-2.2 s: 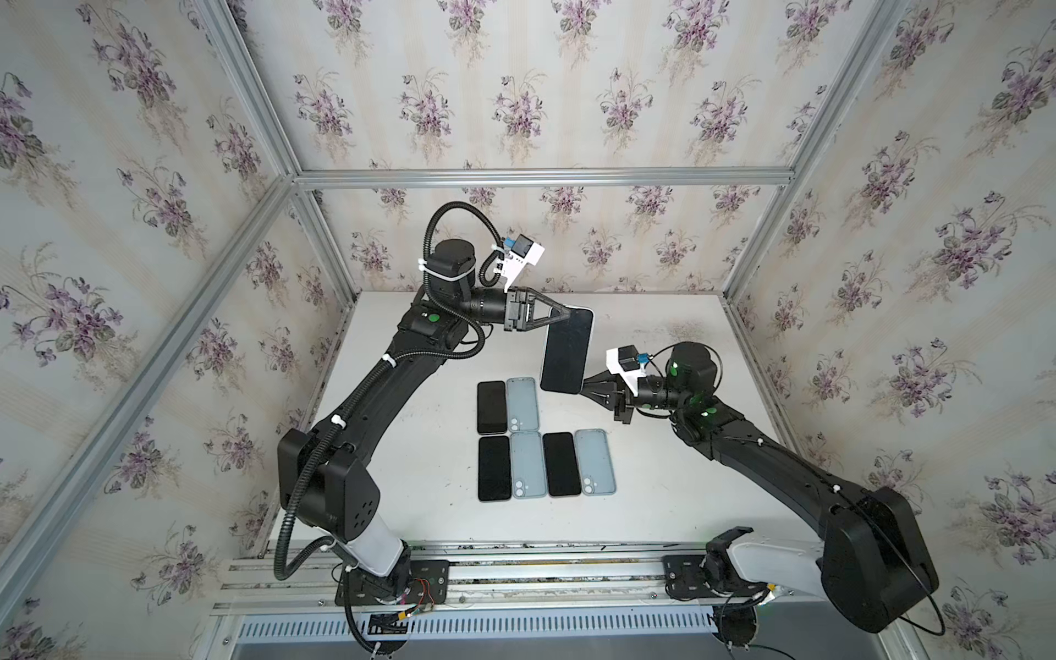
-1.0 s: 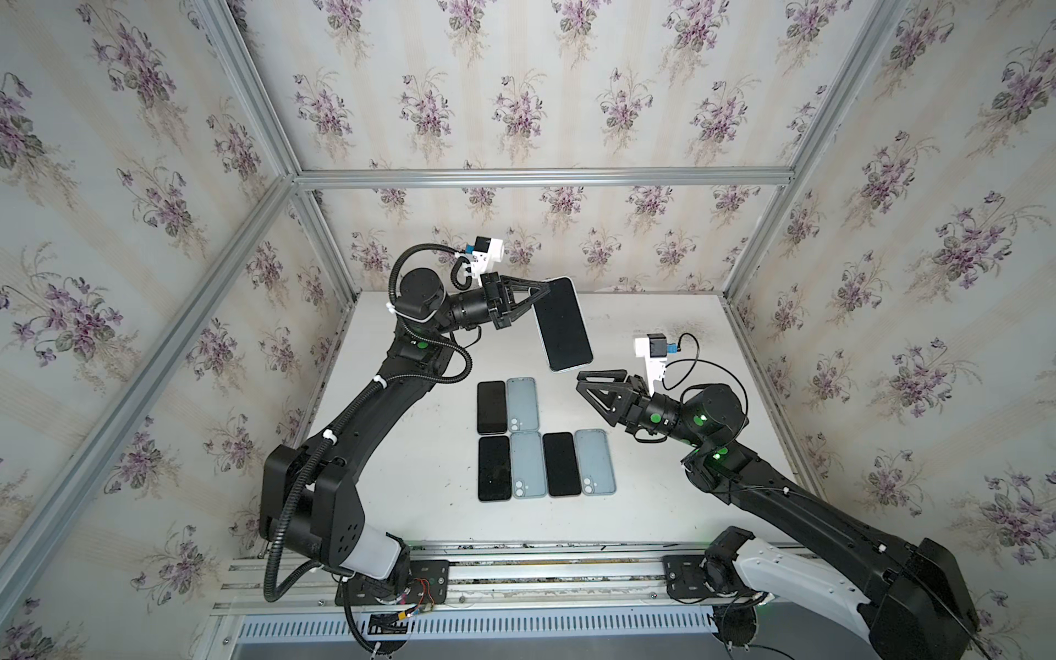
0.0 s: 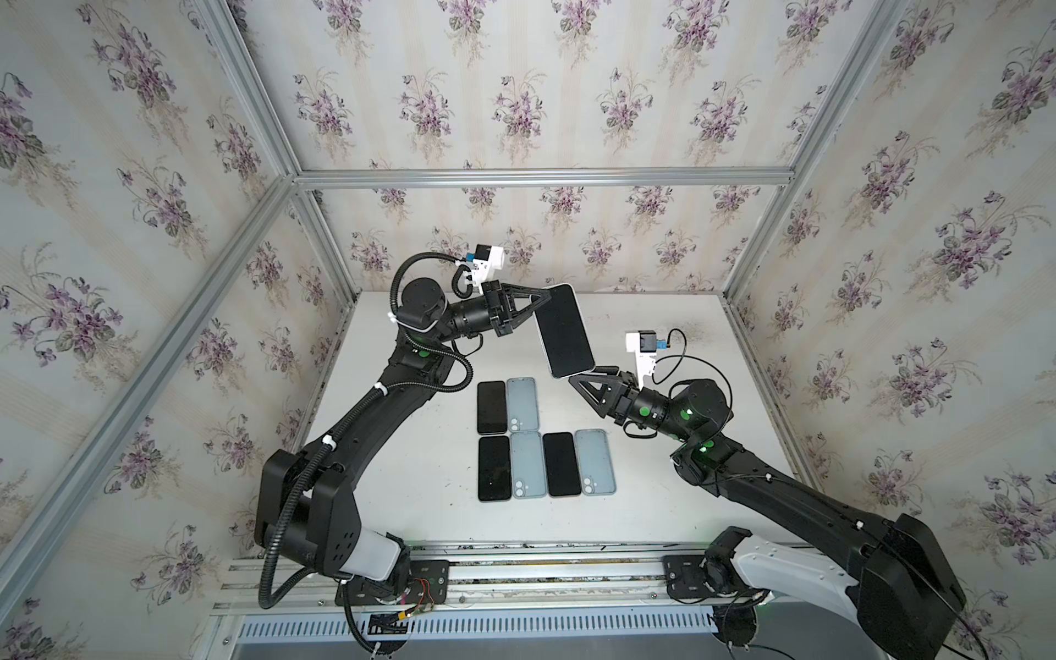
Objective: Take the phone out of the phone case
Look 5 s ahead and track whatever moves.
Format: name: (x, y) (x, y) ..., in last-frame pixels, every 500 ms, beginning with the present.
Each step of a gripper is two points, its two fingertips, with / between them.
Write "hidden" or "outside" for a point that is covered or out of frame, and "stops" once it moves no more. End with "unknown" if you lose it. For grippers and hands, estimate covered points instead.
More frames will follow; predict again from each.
black smartphone: (564, 330) (561, 338) (558, 345) (554, 352) (551, 368) (551, 380) (556, 389) (557, 397) (556, 403) stops
light blue phone case: (564, 332) (561, 340) (558, 346) (554, 353) (551, 369) (551, 382) (556, 392) (558, 400) stops
robot's left gripper: (550, 298)/(550, 296) (544, 310)/(544, 308) (537, 313)/(537, 311) (531, 326)/(532, 324) (535, 353)/(539, 338) (527, 363)/(542, 348) (520, 361)/(544, 355) (537, 386)/(565, 405) (550, 395)/(575, 414) (553, 394)/(575, 411) (554, 394)/(568, 405)
robot's right gripper: (571, 377)/(572, 370) (573, 368)/(573, 366) (576, 369)/(575, 368) (571, 373)/(571, 373) (569, 386)/(570, 387) (569, 394)/(570, 395) (571, 402)/(572, 404) stops

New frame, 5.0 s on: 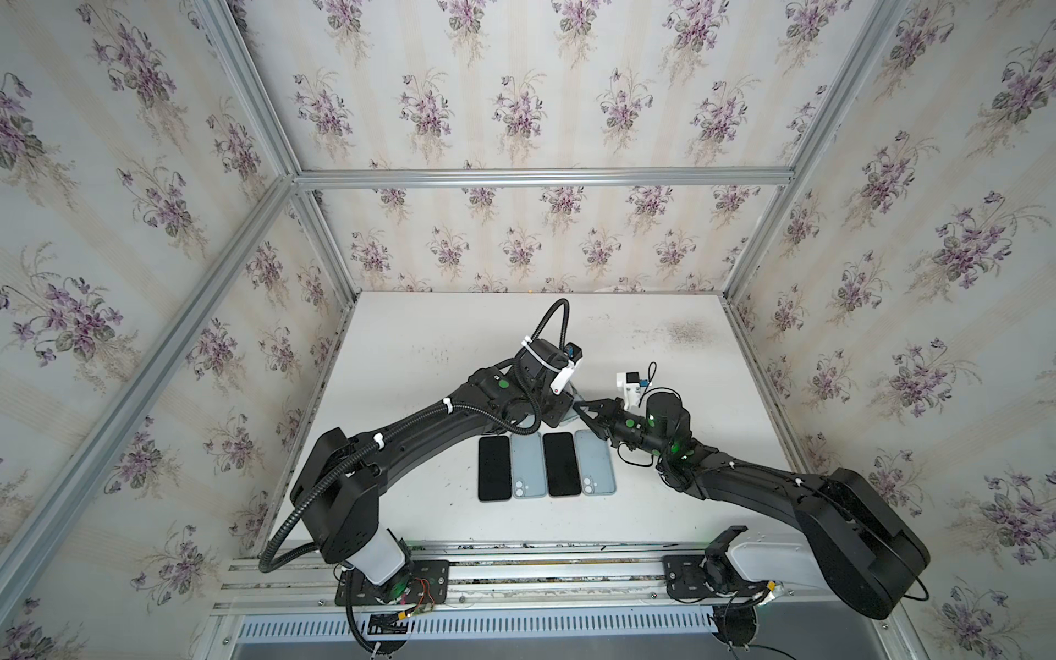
black smartphone: (553, 404) (553, 401) (540, 394) (523, 393) (519, 390) (515, 387) (507, 384) (505, 385) (500, 386) (495, 388) (490, 388)
light blue phone case: (563, 404) (564, 404) (569, 408) (569, 411) (568, 405) (570, 402) (581, 402) (581, 394) stops
robot's left gripper: (554, 394)/(568, 405) (558, 394)/(562, 397) (546, 387)/(549, 389) (525, 386)/(529, 387) (516, 379)/(520, 381) (510, 375)/(514, 377) (504, 372)/(508, 373) (503, 374)/(506, 375) (499, 375)/(502, 376) (493, 377)/(497, 379) (486, 380)/(490, 381)
robot's right gripper: (573, 407)/(574, 409) (574, 405)/(575, 407) (577, 412)/(579, 413) (582, 419)/(585, 418) (590, 407)/(593, 407) (599, 410)/(602, 410) (603, 406)/(606, 406) (602, 383)/(622, 385) (596, 409)/(610, 421) (599, 407)/(607, 416) (607, 405)/(608, 406)

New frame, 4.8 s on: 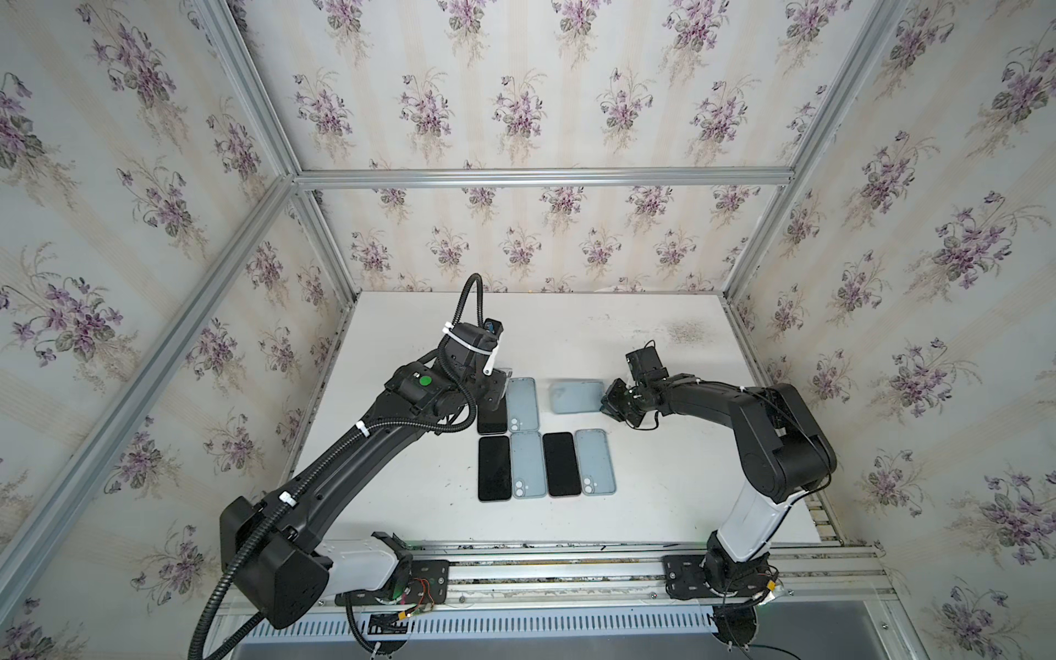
black smartphone: (492, 388) (487, 388) (488, 389) (490, 388) (496, 391) (508, 397) (535, 409) hidden (579, 406) (584, 401) (584, 392)
robot's left gripper: (490, 379)/(493, 380) (484, 380)/(487, 381) (485, 381)/(489, 383) (486, 380)/(490, 381) (493, 381)/(496, 382) (508, 381)/(512, 383) (542, 390)/(544, 393) (557, 397)/(559, 401) (572, 406)/(574, 409) (578, 408)/(579, 412) (574, 396)/(582, 426)
robot's right gripper: (603, 409)/(604, 410) (616, 393)/(617, 393) (617, 382)/(618, 382) (597, 362)/(598, 360) (589, 362)/(610, 345) (578, 377)/(609, 380) (584, 375)/(605, 392) (600, 379)/(617, 399) (592, 385)/(601, 402) (593, 387)/(596, 395) (596, 379)/(597, 382)

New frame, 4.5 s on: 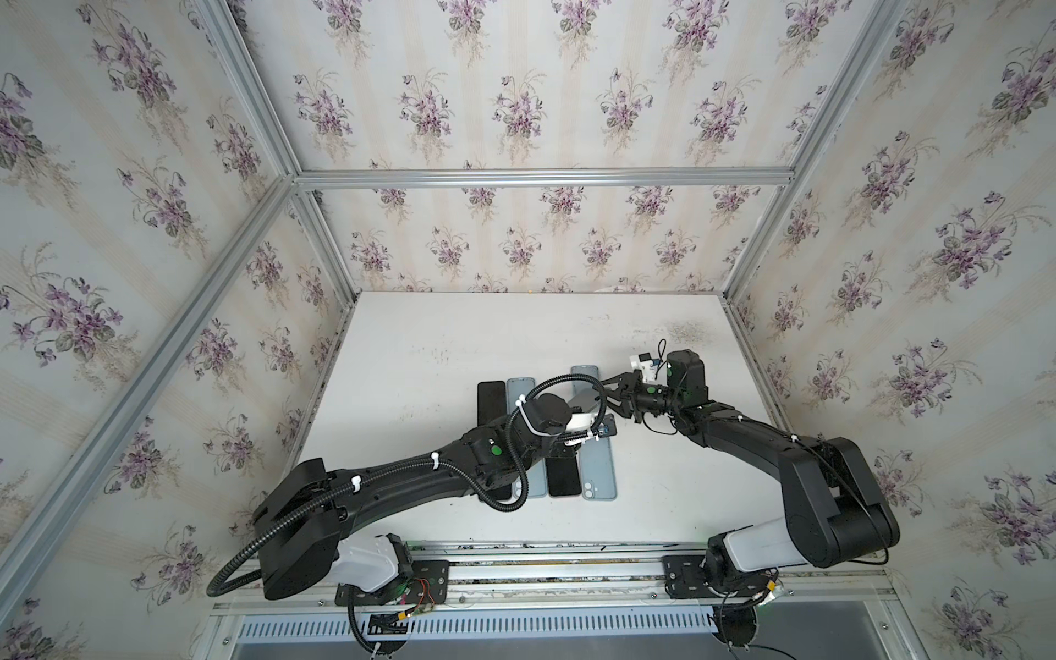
black smartphone: (584, 401) (584, 392) (584, 383) (587, 374) (588, 366) (589, 360) (587, 359) (586, 358) (574, 337) (540, 370) (544, 387)
robot's left gripper: (578, 408)/(579, 412) (574, 396)/(582, 426) (559, 390)/(585, 433) (528, 387)/(561, 402) (568, 406)/(575, 389) (583, 388)/(584, 374) (585, 382)/(585, 377) (580, 379)/(580, 377) (563, 358)/(564, 357) (526, 380)/(529, 381) (525, 406)/(527, 409)
robot's right gripper: (593, 387)/(596, 395) (596, 379)/(597, 382) (598, 364)/(599, 367) (606, 344)/(606, 347) (610, 337)/(610, 340) (610, 338)/(610, 341) (608, 340)/(608, 343) (610, 340)/(609, 343) (614, 345)/(618, 360) (610, 380)/(625, 372) (581, 413)/(583, 392)

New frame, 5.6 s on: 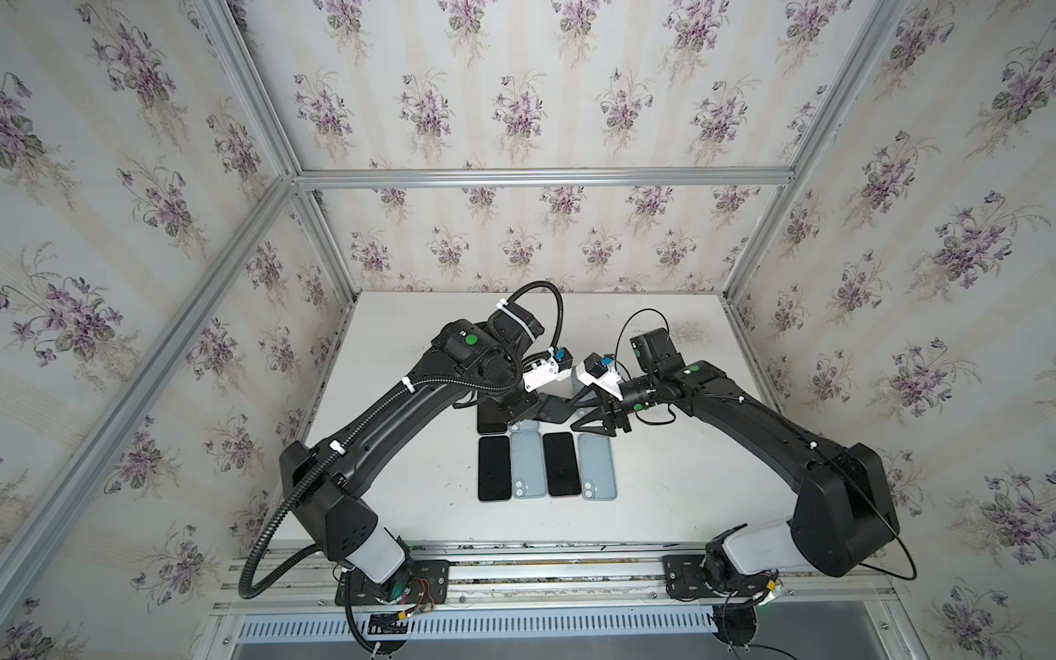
robot's left gripper: (532, 410)/(534, 414) (532, 413)/(534, 417) (535, 415)/(536, 419) (534, 417)/(536, 421) (532, 390)/(545, 416) (463, 355)/(503, 378) (454, 373)/(496, 386) (452, 374)/(494, 385) (450, 377)/(493, 388) (412, 381)/(456, 379) (390, 409)/(433, 406)
robot's right gripper: (572, 427)/(570, 406) (577, 417)/(578, 391) (569, 417)/(569, 398) (565, 416)/(565, 411) (562, 419)/(562, 416) (561, 390)/(563, 390) (565, 396)/(567, 397) (560, 392)/(574, 399) (565, 384)/(579, 389) (627, 381)/(665, 375) (658, 411)/(699, 408)

